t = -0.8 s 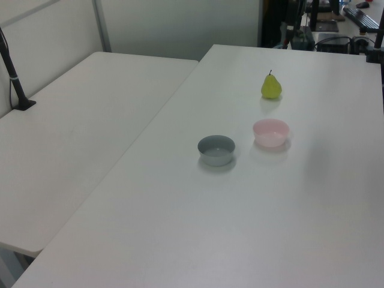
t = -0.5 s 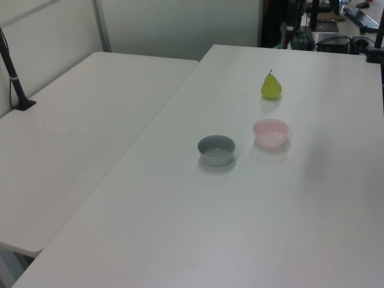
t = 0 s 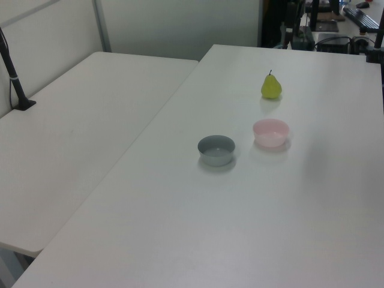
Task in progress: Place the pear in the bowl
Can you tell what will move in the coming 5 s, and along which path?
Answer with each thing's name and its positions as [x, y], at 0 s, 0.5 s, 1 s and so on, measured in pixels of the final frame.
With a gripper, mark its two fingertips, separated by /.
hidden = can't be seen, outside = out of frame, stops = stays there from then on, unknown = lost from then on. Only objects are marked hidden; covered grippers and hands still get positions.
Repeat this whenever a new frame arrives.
green pear: [271, 88] [271, 88] [271, 88] [271, 88] [271, 88] [271, 88] [271, 87] [274, 82] [281, 65] [280, 66] [275, 98]
gripper: [295, 32]/[288, 41] [294, 32]/[292, 41] [289, 36]/[289, 48] [275, 63]/[273, 76] [274, 70]/[272, 83] [274, 77]/[272, 90] [271, 81]/[269, 89] [273, 77]/[272, 85] [281, 58]/[280, 66] [280, 58]/[277, 66] [274, 91]/[272, 99]

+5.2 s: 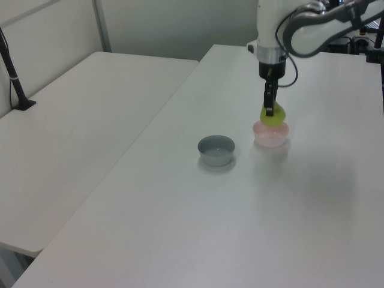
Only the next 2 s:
green pear: [272, 113] [269, 125] [268, 129] stops
gripper: [272, 105]/[270, 114] [267, 117]/[265, 126] [267, 122]/[265, 132] [266, 112]/[262, 128] [271, 69]/[264, 84]

